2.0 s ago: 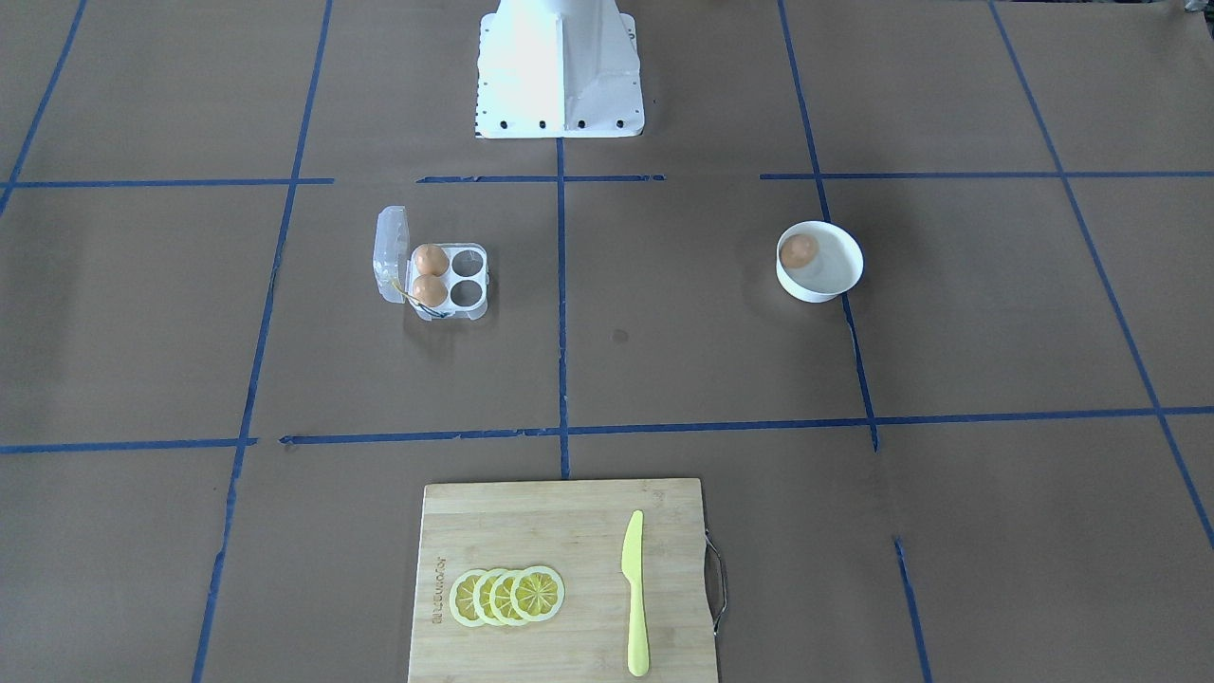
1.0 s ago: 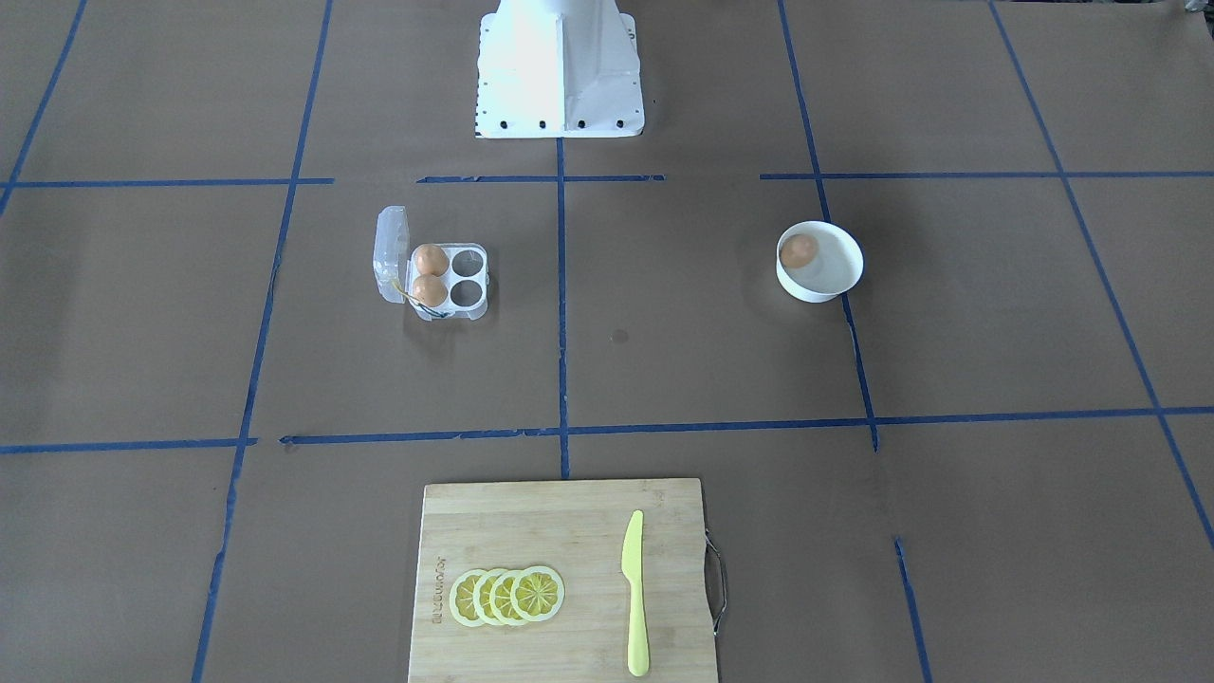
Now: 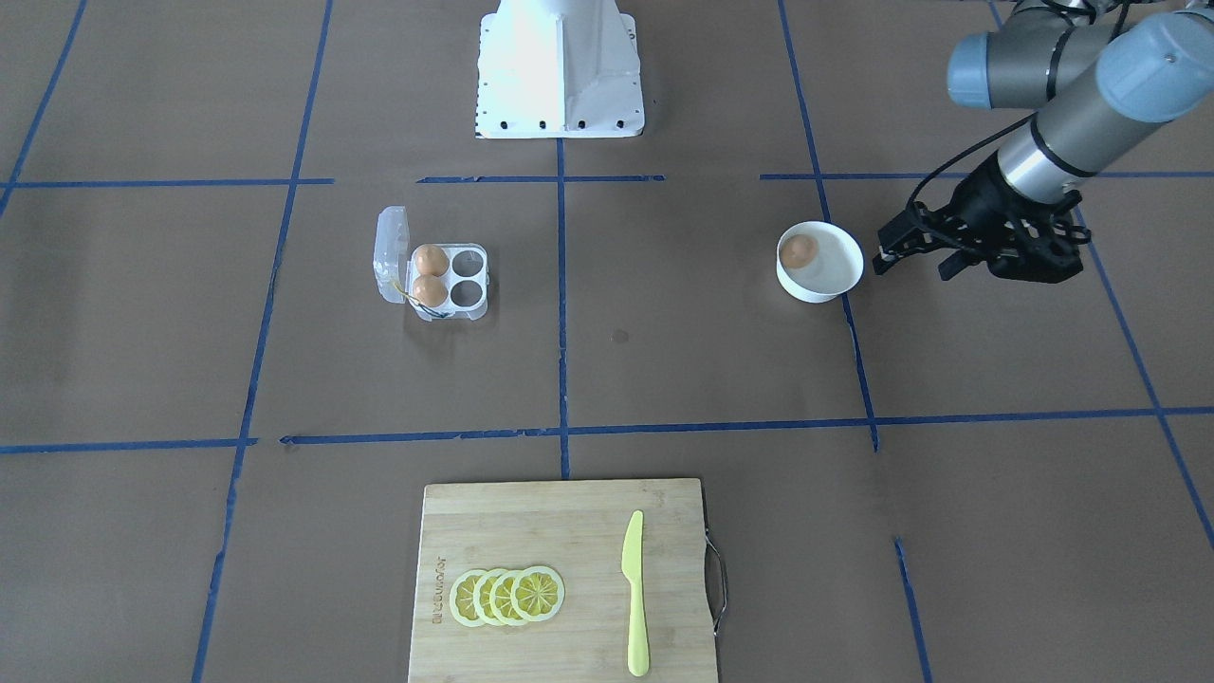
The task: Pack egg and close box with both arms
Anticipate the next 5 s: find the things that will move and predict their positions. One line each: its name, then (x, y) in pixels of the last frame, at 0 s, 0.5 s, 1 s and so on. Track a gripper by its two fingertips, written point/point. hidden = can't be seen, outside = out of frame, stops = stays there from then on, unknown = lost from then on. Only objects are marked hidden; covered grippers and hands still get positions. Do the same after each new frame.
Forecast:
brown egg: (801, 250) (801, 250) (801, 250) (801, 250) (801, 250) (800, 252) (799, 254) (799, 251) (799, 247) (768, 245) (667, 246)
robot's left gripper: (910, 272)/(851, 265) (861, 270)/(809, 257) (829, 276)/(784, 259) (823, 274)/(782, 258) (819, 273)/(784, 259) (821, 270)/(787, 256) (815, 264)/(781, 250) (812, 263)/(779, 250) (808, 263)/(780, 252) (821, 250)/(793, 237) (802, 263)/(772, 249)

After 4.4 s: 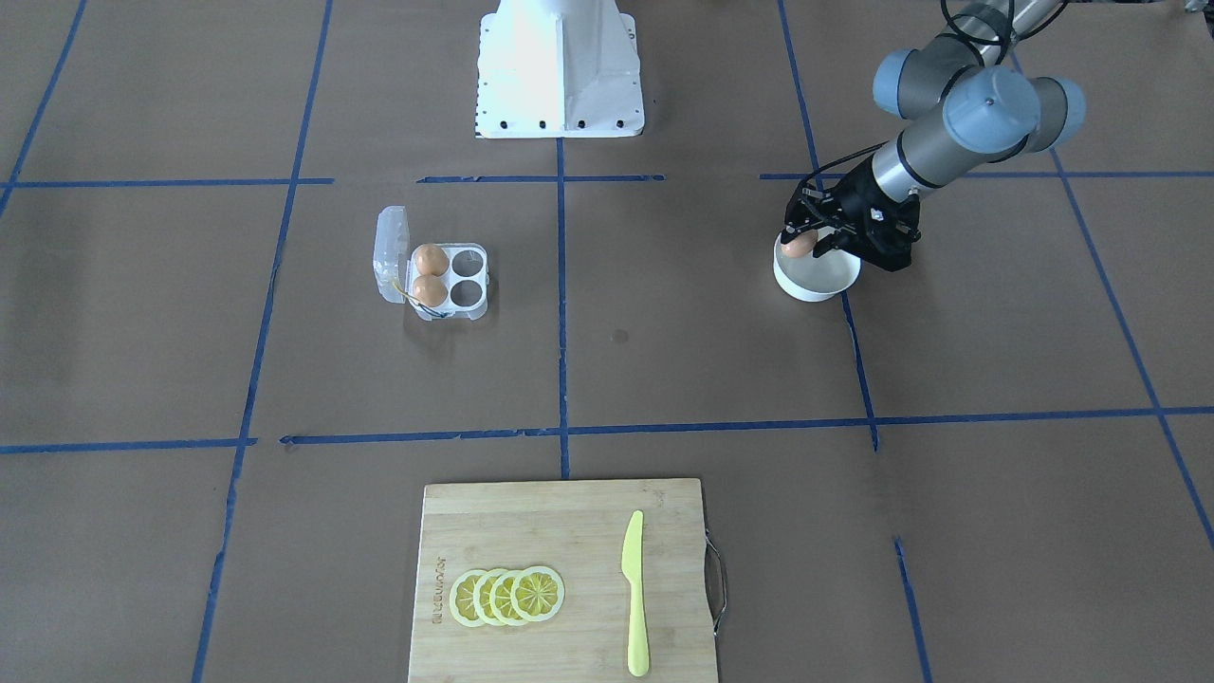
brown egg: (799, 245) (697, 245) (595, 246) (506, 248) (460, 251) (462, 254) stops
robot's left gripper: (810, 256)/(782, 243) (831, 254)/(801, 240) (659, 260)/(629, 244) (507, 263)/(475, 245) (468, 265)/(437, 246) (466, 268)/(434, 249) (484, 277)/(423, 241) (491, 287)/(429, 251) (604, 295)/(542, 255) (788, 307)/(727, 259) (902, 319)/(842, 269)
robot's right gripper: outside outside outside outside outside outside outside outside (5, 317)/outside (264, 309)/(201, 323) (498, 263)/(435, 271)

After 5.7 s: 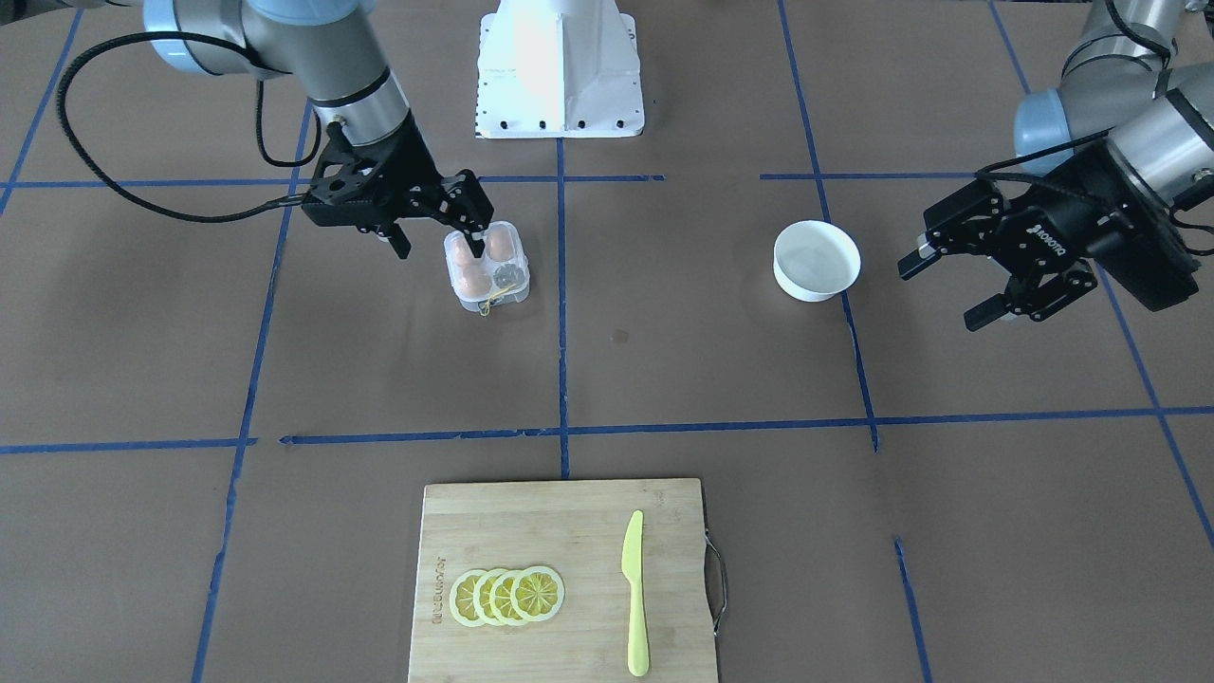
robot's left gripper: (968, 324)/(906, 275) (1088, 334)/(1022, 286) outside/(1182, 317) outside outside outside outside outside outside outside outside
robot's right gripper: (472, 255)/(401, 256) (266, 308)/(185, 311) outside outside outside outside outside outside outside stops

